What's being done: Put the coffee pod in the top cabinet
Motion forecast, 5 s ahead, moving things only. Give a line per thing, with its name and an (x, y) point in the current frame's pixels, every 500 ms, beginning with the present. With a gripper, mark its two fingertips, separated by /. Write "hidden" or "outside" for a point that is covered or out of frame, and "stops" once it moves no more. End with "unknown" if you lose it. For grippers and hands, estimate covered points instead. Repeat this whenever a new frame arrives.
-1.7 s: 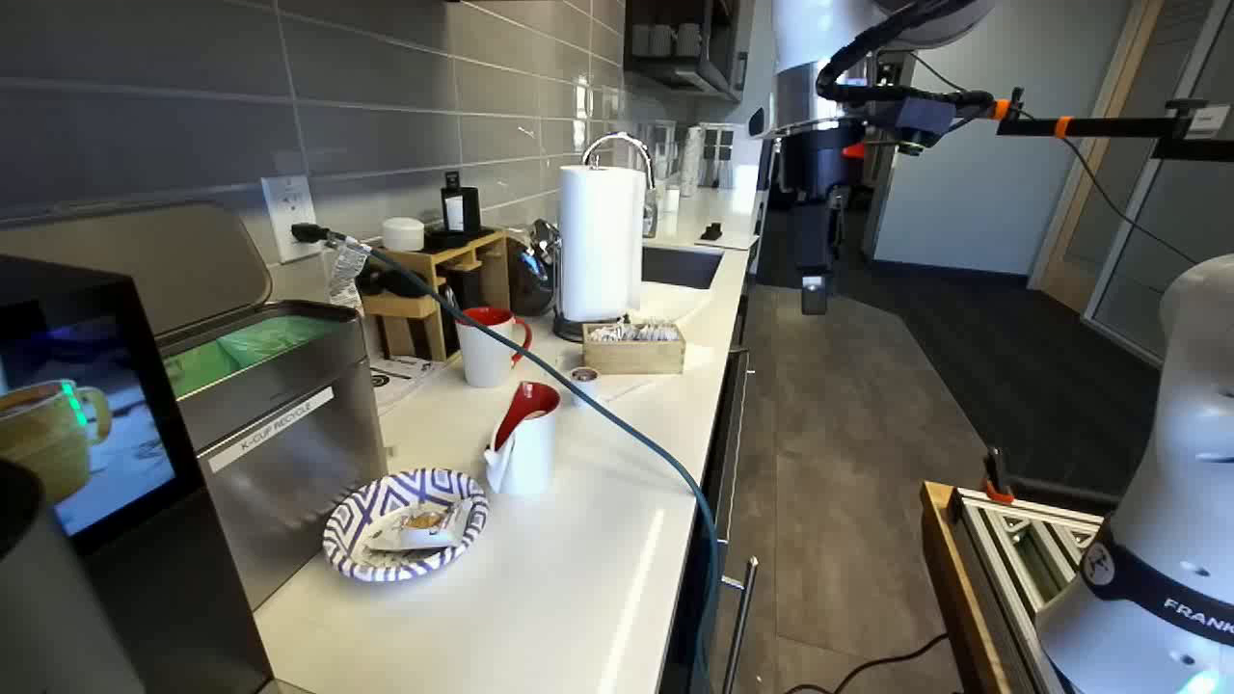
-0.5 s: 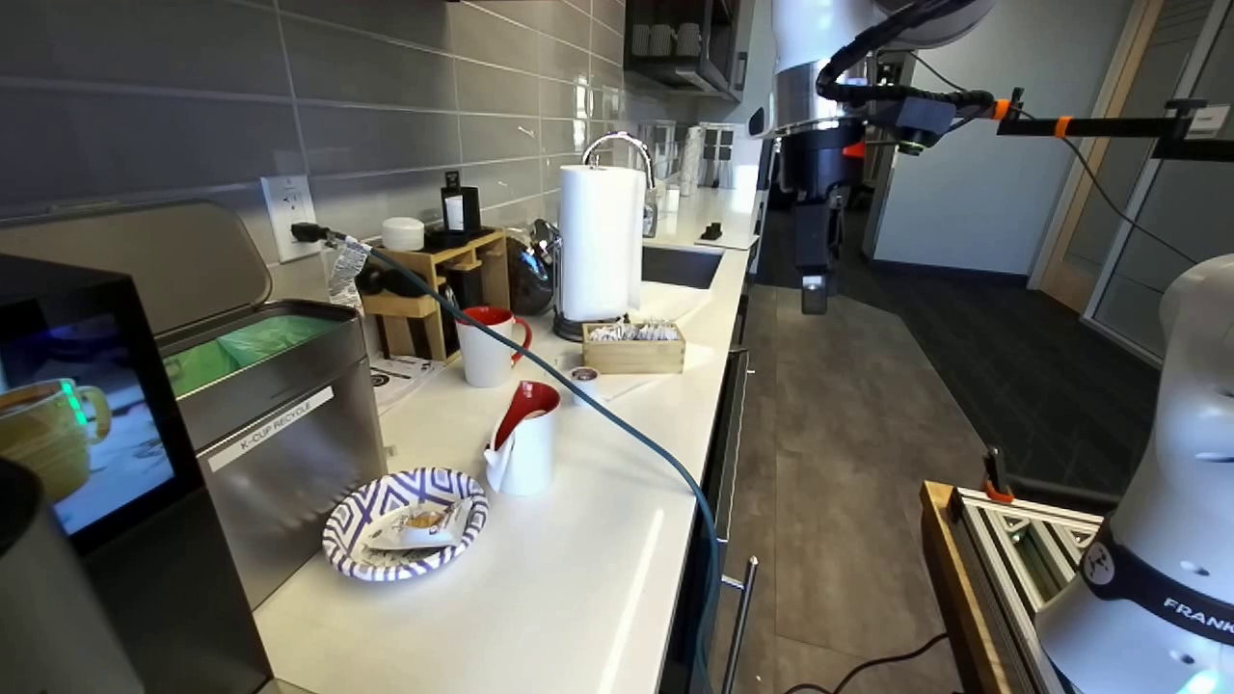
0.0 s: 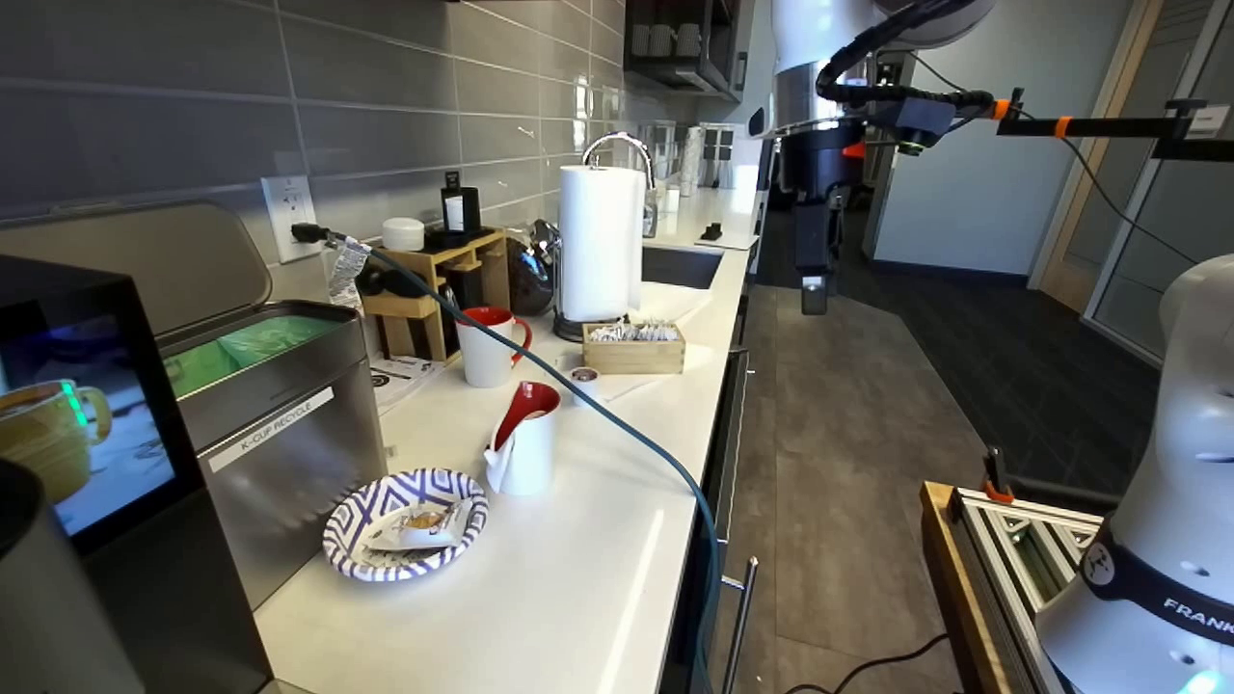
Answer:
gripper: (826, 296)/(815, 314) (738, 298)/(705, 305) (671, 323)/(634, 339) (631, 326)/(594, 350) (602, 357)/(561, 378) (600, 346)/(557, 365) (605, 370)/(561, 384) (592, 374)/(558, 383) (602, 362)/(557, 375) stops

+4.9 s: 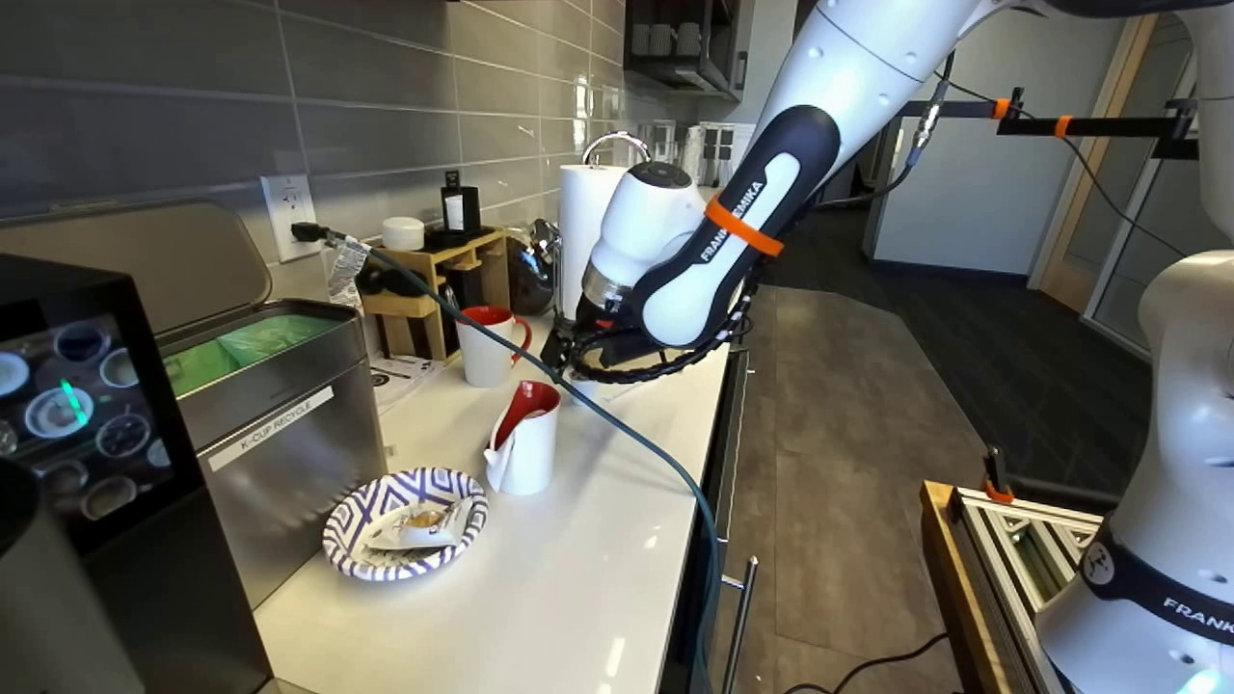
white coffee pod: (582, 386) (582, 386) (582, 386) (581, 387) (584, 384) (582, 332) (599, 262) (620, 209) (622, 180) (629, 153) (629, 99)
gripper: (601, 365)/(556, 380) (603, 361)/(558, 375) (600, 363)/(558, 377) (592, 369)/(565, 380) (594, 364)/(570, 373) (581, 322)/(558, 324) (613, 246)/(592, 238) (628, 210)/(609, 197) (630, 176)/(615, 159) (641, 167)/(628, 147) (635, 101)/(624, 73)

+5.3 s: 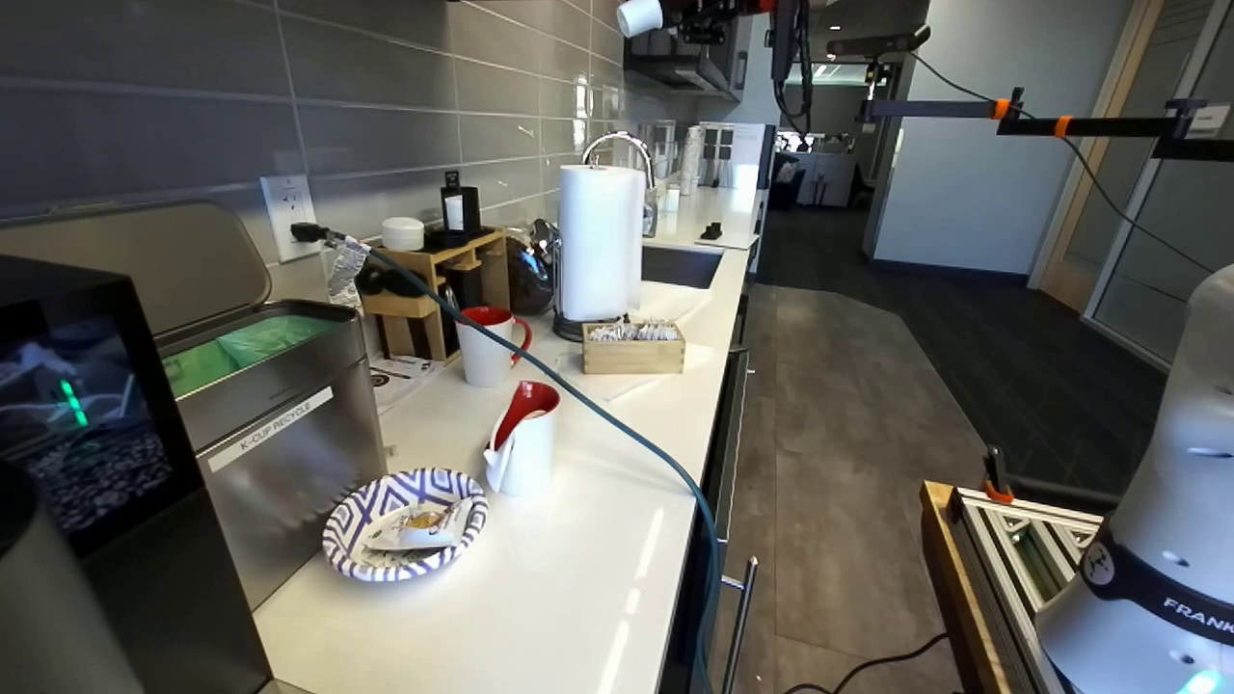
gripper: (648, 25)/outside outside outside outside outside outside outside outside outside outside outside

